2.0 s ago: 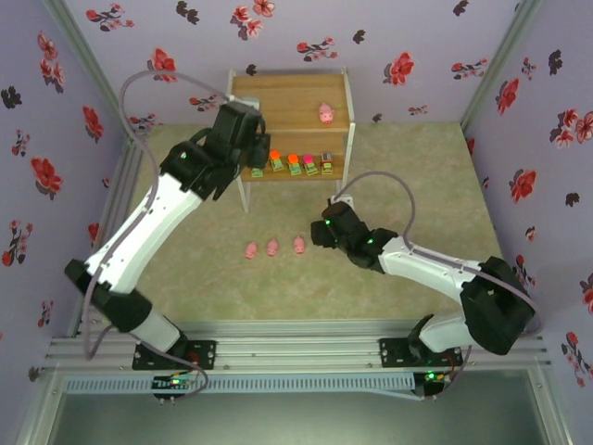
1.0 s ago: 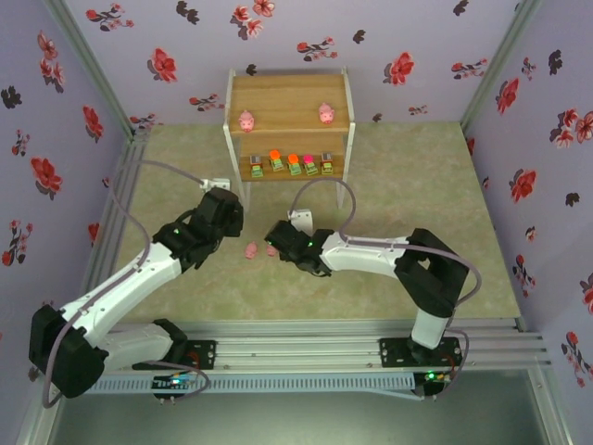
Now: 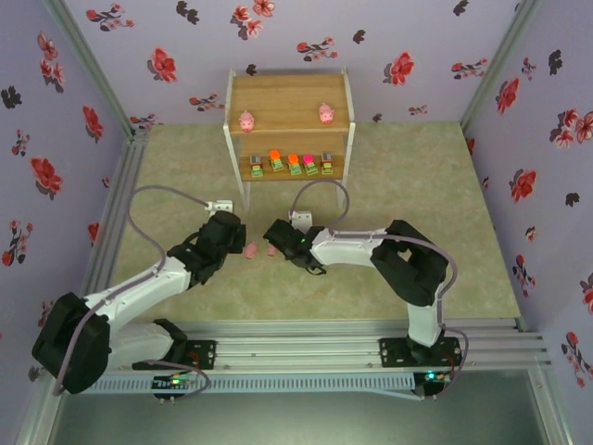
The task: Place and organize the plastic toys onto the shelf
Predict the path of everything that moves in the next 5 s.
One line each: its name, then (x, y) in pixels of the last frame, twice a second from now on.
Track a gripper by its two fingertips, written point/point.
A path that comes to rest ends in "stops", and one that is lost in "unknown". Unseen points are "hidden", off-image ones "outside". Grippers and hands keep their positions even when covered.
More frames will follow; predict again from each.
robot's left gripper: (219, 226)/(238, 227) (221, 228)/(239, 229) (224, 230)/(243, 230) (232, 229)/(250, 230) (234, 231)/(253, 232) stops
robot's right gripper: (299, 244)/(307, 244) (299, 243)/(304, 243) (302, 243)/(302, 243) (309, 225)/(309, 225) (310, 174)/(310, 174) (312, 129)/(312, 129) (308, 108)/(308, 108) (307, 112)/(308, 112) (312, 113)/(314, 113) (310, 115)/(313, 115) (307, 116)/(315, 116)

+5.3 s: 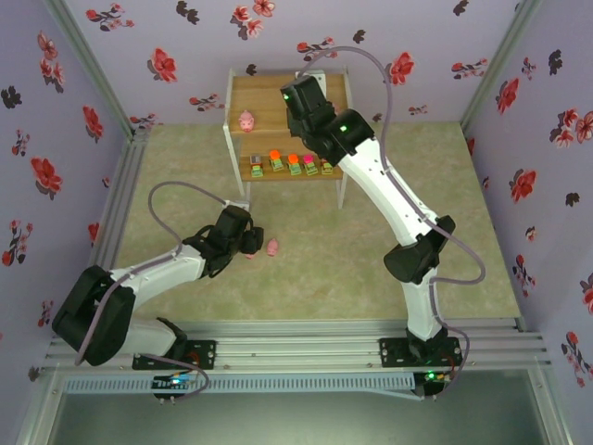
robot's left gripper: (239, 230)/(257, 232) (239, 230)/(257, 232) (238, 230)/(257, 231) (235, 224)/(255, 225) (230, 224)/(250, 225) (227, 222)/(247, 222) (218, 221)/(239, 220) (212, 226)/(233, 224) stops
robot's right gripper: (304, 114)/(313, 113) (300, 110)/(313, 108) (289, 137)/(306, 133) (291, 178)/(311, 172) (290, 200)/(310, 195) (282, 218)/(301, 215) (269, 239)/(286, 237) (267, 250)/(283, 249) (269, 248)/(283, 247) (276, 248)/(288, 246) (277, 246)/(287, 244)

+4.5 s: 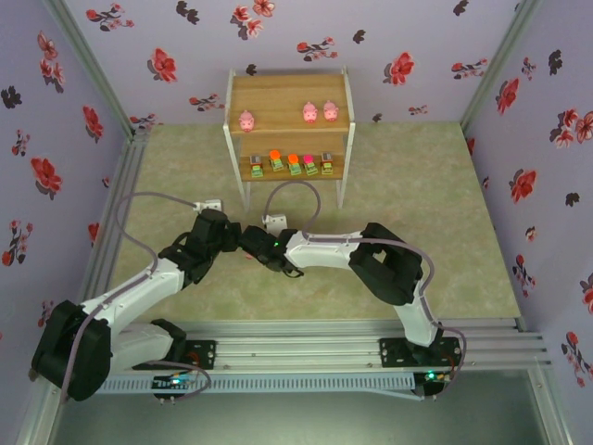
robot's left gripper: (213, 228)/(234, 226) (214, 228)/(235, 226) (215, 230)/(236, 228) (216, 230)/(236, 229) (216, 229)/(236, 228) (217, 229)/(237, 228) (217, 229)/(237, 228) (218, 230)/(239, 228) (225, 229)/(245, 228) (240, 229)/(260, 232) (243, 229)/(263, 233)
robot's right gripper: (276, 248)/(288, 246) (277, 246)/(287, 244) (276, 243)/(283, 242) (275, 243)/(282, 242) (277, 245)/(283, 244) (281, 244)/(282, 244) (281, 237)/(281, 237) (286, 225)/(286, 225) (281, 197)/(281, 197) (286, 160)/(286, 160) (287, 129)/(287, 129)

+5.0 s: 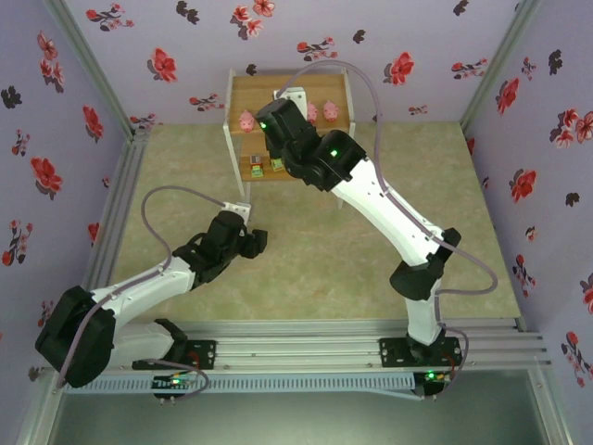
robot's left gripper: (243, 229)/(263, 233) (246, 230)/(267, 235) (247, 229)/(267, 234) (247, 229)/(267, 234) (247, 229)/(267, 234) (247, 229)/(267, 234) (247, 228)/(267, 233) (245, 227)/(267, 232) (235, 225)/(258, 229) (232, 233)/(256, 236) (233, 248)/(256, 248)
robot's right gripper: (287, 130)/(287, 130) (292, 118)/(292, 118) (290, 118)/(290, 118) (293, 114)/(293, 114) (291, 114)/(294, 114) (290, 114)/(295, 114) (288, 111)/(294, 111) (288, 105)/(295, 105) (293, 153)/(300, 151) (337, 212)/(343, 211) (340, 228)/(346, 227)

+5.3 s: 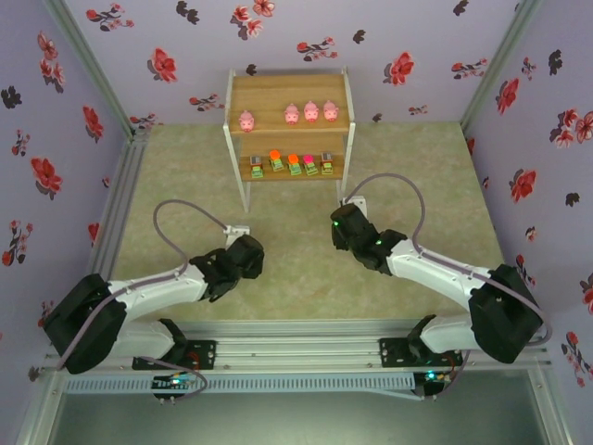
robot's left gripper: (234, 254)/(256, 255) (239, 250)/(260, 253) (241, 250)/(259, 252) (244, 250)/(259, 252) (245, 250)/(256, 250) (250, 242)/(258, 243) (260, 210)/(270, 211) (273, 164)/(286, 166) (281, 128)/(294, 130) (264, 116)/(277, 116) (265, 116)/(277, 116)

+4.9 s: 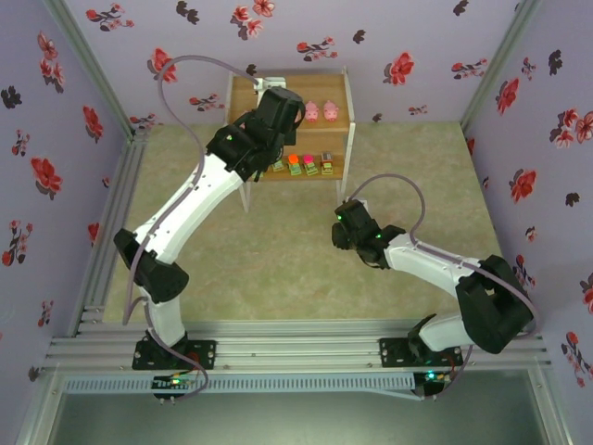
robot's left gripper: (265, 115)/(278, 115) (263, 115)/(276, 115) (264, 117)/(277, 116) (262, 113)/(278, 113) (262, 109)/(279, 109) (254, 105)/(276, 105) (208, 147)/(253, 151) (159, 187)/(201, 182) (161, 216)/(198, 212) (155, 215)/(190, 211) (157, 214)/(190, 210)
robot's right gripper: (343, 231)/(349, 231) (344, 231)/(349, 231) (344, 231)/(349, 232) (344, 232)/(349, 232) (343, 232)/(348, 232) (341, 232)/(352, 232) (345, 222)/(370, 224) (369, 216)/(400, 222) (386, 211)/(420, 217) (389, 210)/(424, 214) (397, 208)/(430, 213)

